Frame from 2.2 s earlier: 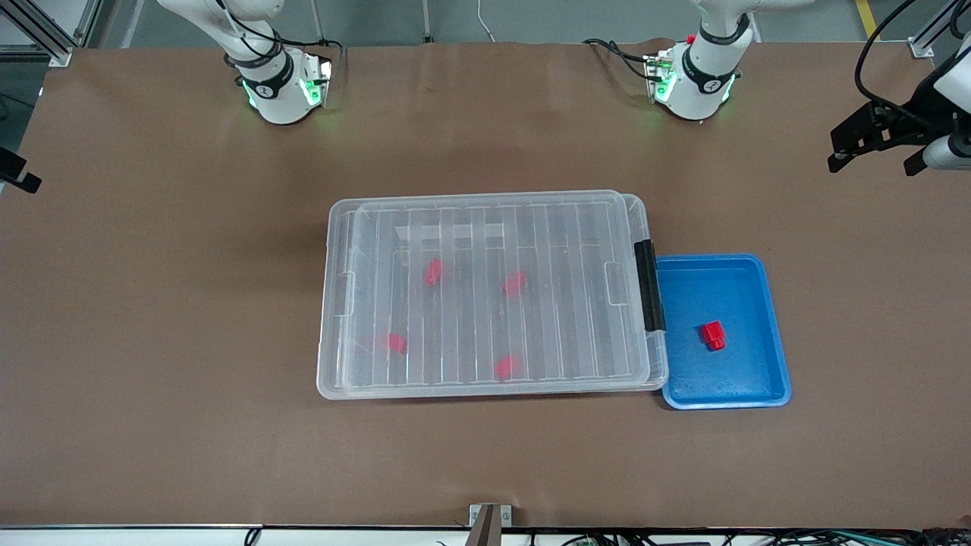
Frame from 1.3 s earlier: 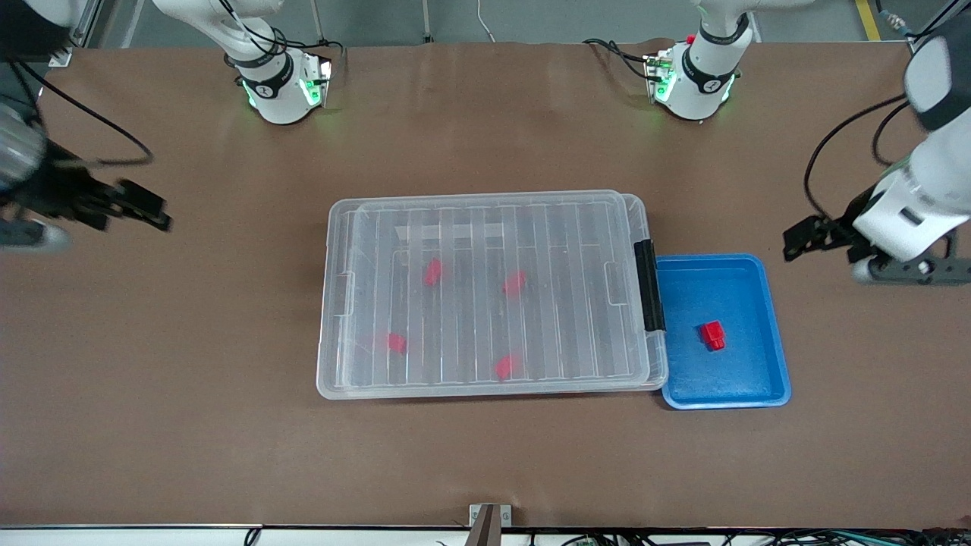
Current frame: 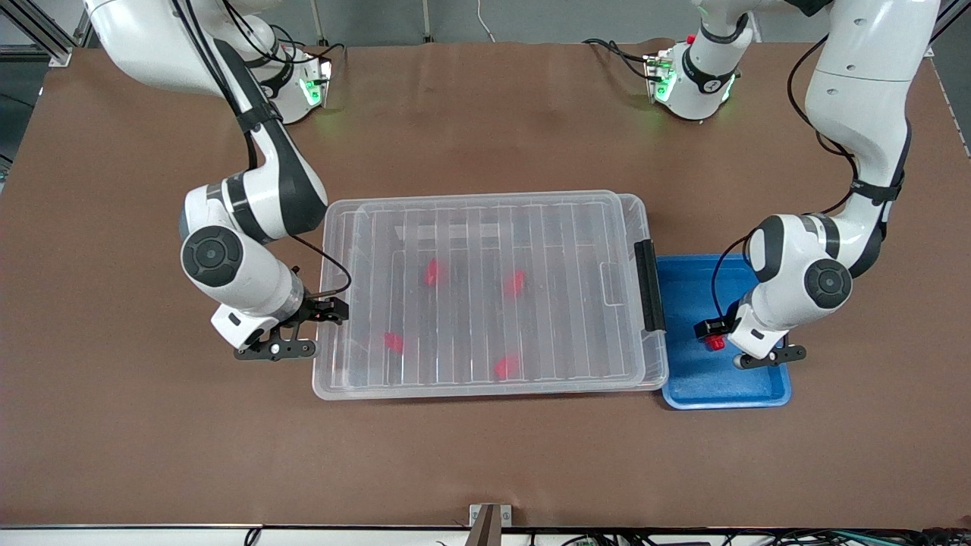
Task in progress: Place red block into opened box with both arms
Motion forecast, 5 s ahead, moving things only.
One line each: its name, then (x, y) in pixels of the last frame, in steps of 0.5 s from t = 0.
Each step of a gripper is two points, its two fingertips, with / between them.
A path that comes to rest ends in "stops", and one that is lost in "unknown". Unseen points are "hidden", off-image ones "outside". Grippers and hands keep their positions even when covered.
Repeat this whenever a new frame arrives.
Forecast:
clear plastic lid: (479, 294) (449, 296) (418, 303) (387, 312) stops
red block: (713, 337) (714, 339) (707, 320) (694, 286) hidden hidden hidden hidden hidden hidden hidden
robot's left gripper: (701, 335)/(733, 329) (703, 335)/(717, 332) (717, 317)/(733, 315) (686, 277)/(704, 274) (625, 266)/(642, 261) (595, 286)/(611, 282) (575, 290)/(589, 287) (566, 298)/(581, 295) (558, 305)/(587, 301) (561, 310)/(604, 304) (581, 304)/(630, 298)
robot's right gripper: (292, 322)/(339, 320) (264, 329)/(311, 324) (222, 333)/(269, 324) (186, 335)/(233, 323) (175, 337)/(222, 324) (123, 307)/(178, 306) (12, 213)/(74, 228) outside/(50, 201) outside/(38, 198) stops

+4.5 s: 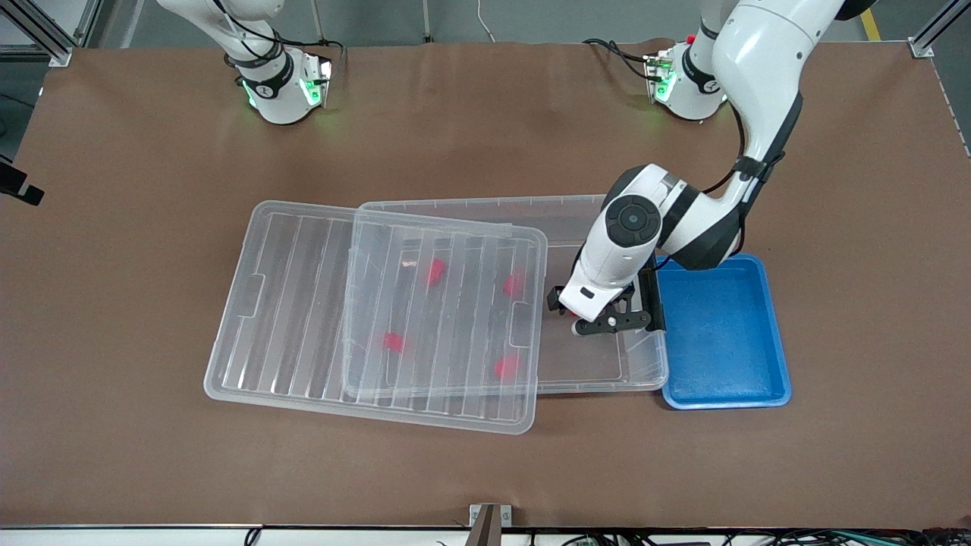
clear plastic lid: (385, 312) (385, 312) (385, 312) (385, 312) (385, 312) (385, 312) (385, 312) (385, 312) (388, 311) (402, 310) (417, 308)
robot's left gripper: (561, 310)/(604, 304) (580, 304)/(629, 298) (660, 283)/(720, 279) (760, 287)/(828, 287) (832, 253)/(906, 256) (885, 194)/(966, 199) (867, 167)/(944, 174) (869, 167)/(946, 174) (872, 168)/(949, 174) stops
robot's right gripper: outside/(38, 198) outside/(39, 198) outside/(36, 202) (1, 264)/(60, 271) (55, 316)/(108, 314) (160, 336)/(177, 334) (201, 353)/(201, 353) (216, 359)/(216, 358) (223, 359)/(223, 359) (237, 361)/(237, 361) (264, 361)/(264, 361)

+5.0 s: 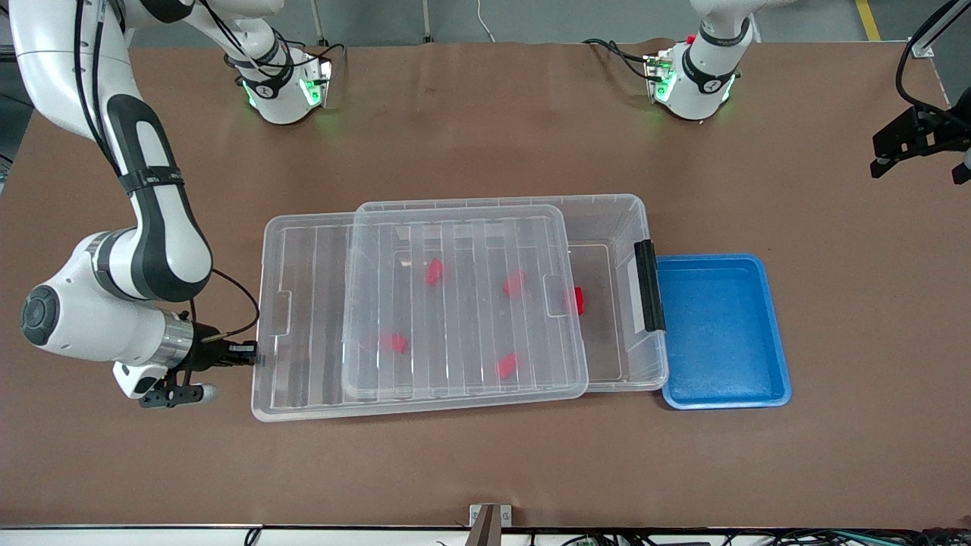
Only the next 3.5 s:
clear plastic lid: (417, 308) (436, 308) (451, 308) (462, 308) (474, 308) stops
robot's left gripper: (876, 173)/(952, 178) (876, 176)/(951, 181) (870, 176)/(945, 182) (857, 175)/(929, 183) (856, 176)/(927, 185) (855, 176)/(926, 185) (853, 175)/(925, 184) (843, 174)/(915, 183)
robot's right gripper: (264, 361)/(264, 361) (282, 359)/(282, 359) (310, 358)/(310, 358) (319, 359)/(319, 359) (322, 361)/(324, 361) (215, 355)/(244, 356) (55, 273)/(106, 282) outside/(42, 187)

